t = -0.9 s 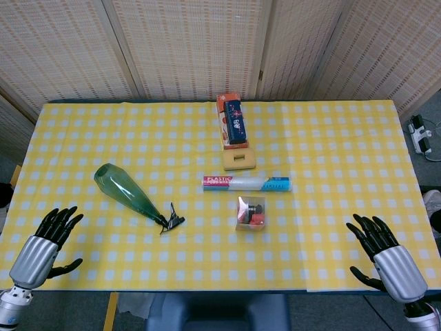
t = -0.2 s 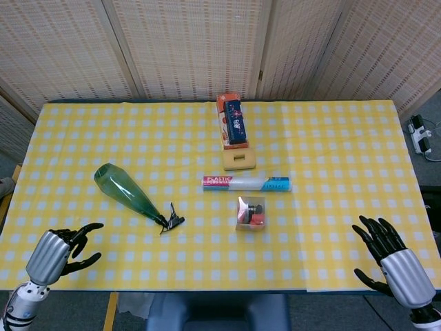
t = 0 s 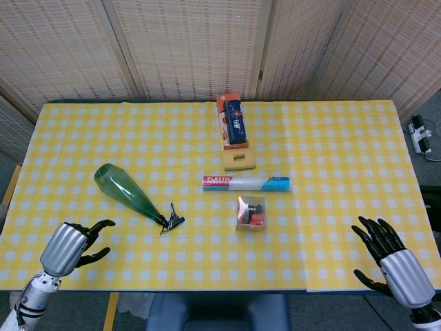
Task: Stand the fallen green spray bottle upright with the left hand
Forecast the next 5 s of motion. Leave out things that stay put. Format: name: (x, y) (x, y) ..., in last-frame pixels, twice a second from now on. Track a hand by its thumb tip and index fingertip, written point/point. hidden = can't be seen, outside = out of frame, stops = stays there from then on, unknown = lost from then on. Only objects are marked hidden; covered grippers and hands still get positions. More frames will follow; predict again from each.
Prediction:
green spray bottle: (134, 195) (134, 195) (134, 195) (134, 195) (134, 195) (132, 194) (132, 193) (147, 197) (149, 191) (145, 188) (137, 187)
left robot hand: (110, 249)/(115, 224) (132, 235)/(145, 214) (138, 230)/(153, 208) (158, 226)/(172, 209) (156, 219)/(168, 202) (150, 214)/(160, 201) (149, 214)/(158, 199) (158, 212)/(163, 198) (148, 201)/(152, 185) (138, 193)/(141, 176) (130, 190)/(132, 173)
right robot hand: (354, 270)/(352, 226) (347, 268)/(343, 224) (356, 272)/(355, 228) (360, 277)/(360, 232) (365, 274)/(365, 228) (362, 270)/(362, 225) (363, 270)/(364, 225) (358, 279)/(356, 234) (357, 281)/(354, 236) (355, 281)/(351, 236) (354, 279)/(349, 234)

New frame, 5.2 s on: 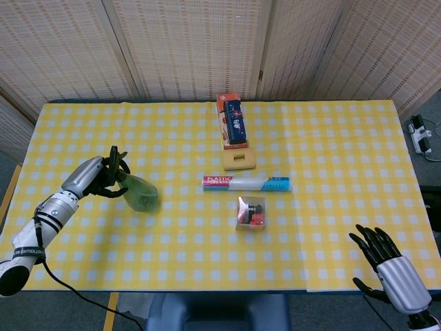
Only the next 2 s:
left robot hand: (127, 189)/(129, 172) (130, 191)/(132, 174) (129, 196)/(126, 157) (118, 198)/(117, 151) (84, 213)/(82, 169)

